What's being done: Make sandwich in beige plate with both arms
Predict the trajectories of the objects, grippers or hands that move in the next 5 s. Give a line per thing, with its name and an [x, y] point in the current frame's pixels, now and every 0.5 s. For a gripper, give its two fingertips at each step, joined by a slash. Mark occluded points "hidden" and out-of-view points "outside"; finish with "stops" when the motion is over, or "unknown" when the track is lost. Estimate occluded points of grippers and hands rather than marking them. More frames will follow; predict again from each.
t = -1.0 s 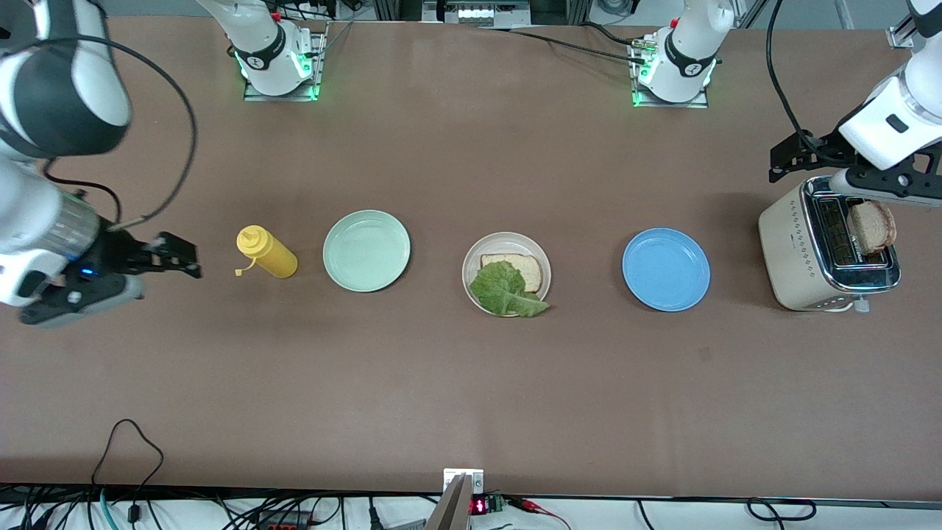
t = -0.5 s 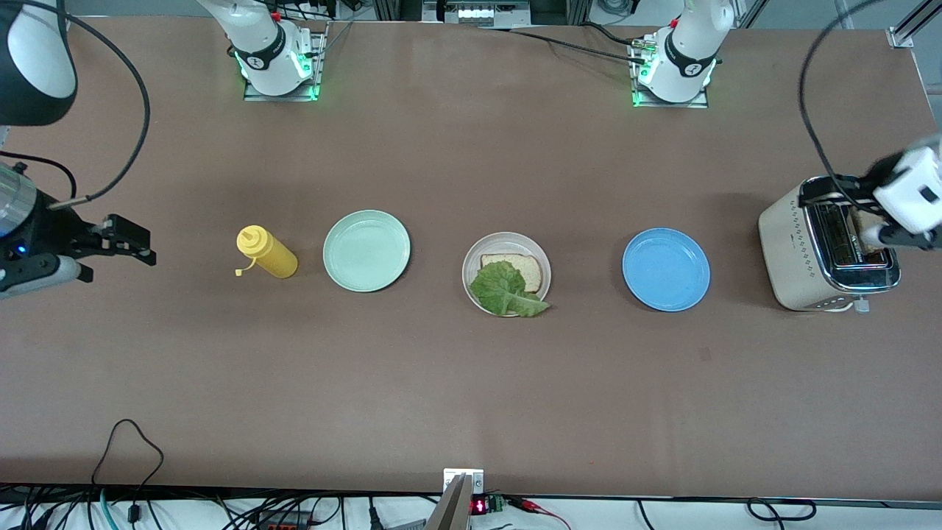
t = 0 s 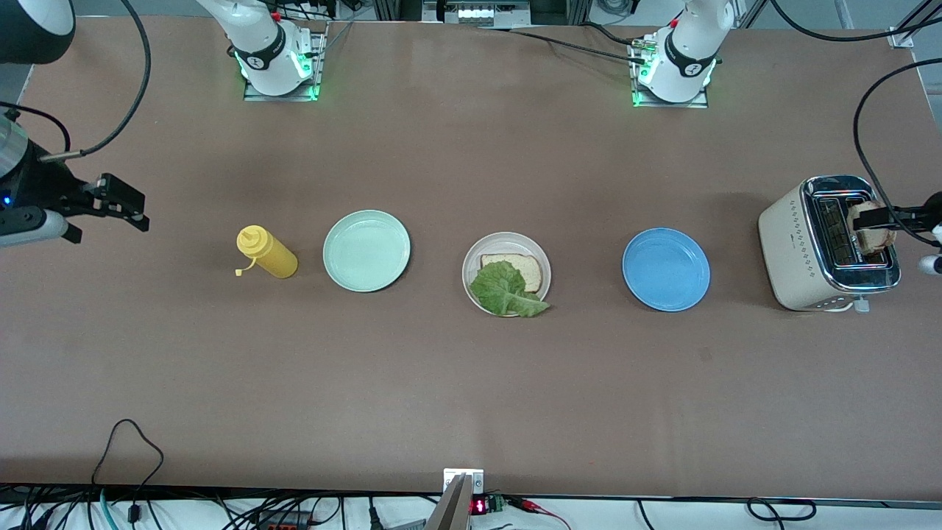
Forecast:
toasted bread slice: [864, 230] [864, 230] [865, 230] [871, 228] [880, 220] [822, 228] [734, 229] [647, 220] [577, 222] [533, 236] [515, 260]
robot's left gripper: [857, 225]/[908, 228] [874, 220]/[908, 222] [872, 226]/[880, 226] [888, 223]/[894, 224] [919, 202]/[925, 203] [842, 218]/[849, 221] [756, 215]/[762, 219] [657, 206]/[661, 210] [598, 227]/[599, 229] [549, 239]/[550, 241] [537, 264]/[538, 266]
robot's right gripper: [81, 237]/[144, 226] [51, 198]/[114, 195] [60, 178]/[125, 176] [63, 181]/[127, 178] [62, 181]/[126, 179] [64, 181]/[129, 179] [64, 182]/[129, 180] [57, 183]/[122, 180] stops

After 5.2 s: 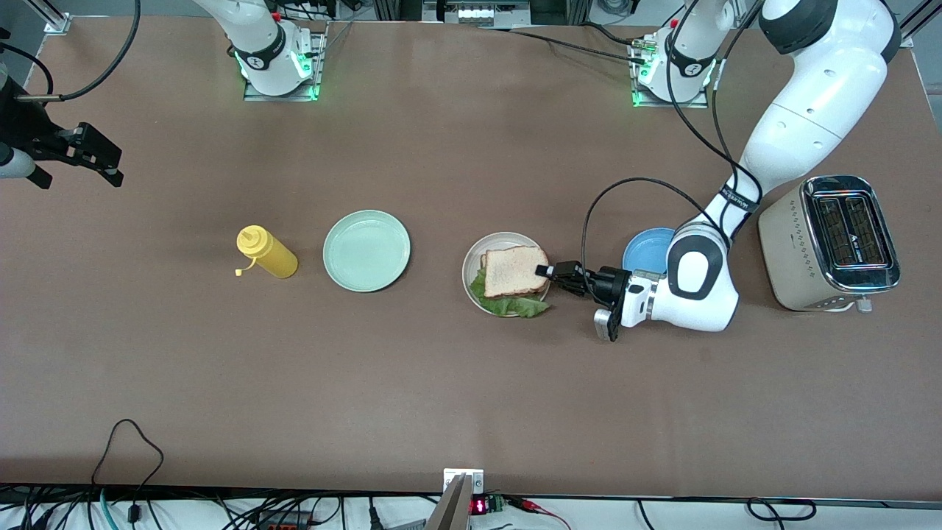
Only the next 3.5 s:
robot's left gripper: [536, 270]/[537, 271] [532, 273]/[533, 275] [541, 271]/[549, 285] [554, 267]/[572, 289] [585, 248]/[614, 274] [648, 223]/[688, 250] [709, 202]/[762, 224] [764, 185]/[824, 194]
robot's right gripper: [51, 184]/[117, 182] [51, 184]/[117, 182] [51, 184]/[117, 183] [52, 185]/[118, 183] [53, 186]/[119, 184] [54, 186]/[119, 184] [84, 194]/[147, 190] [69, 189]/[128, 186]

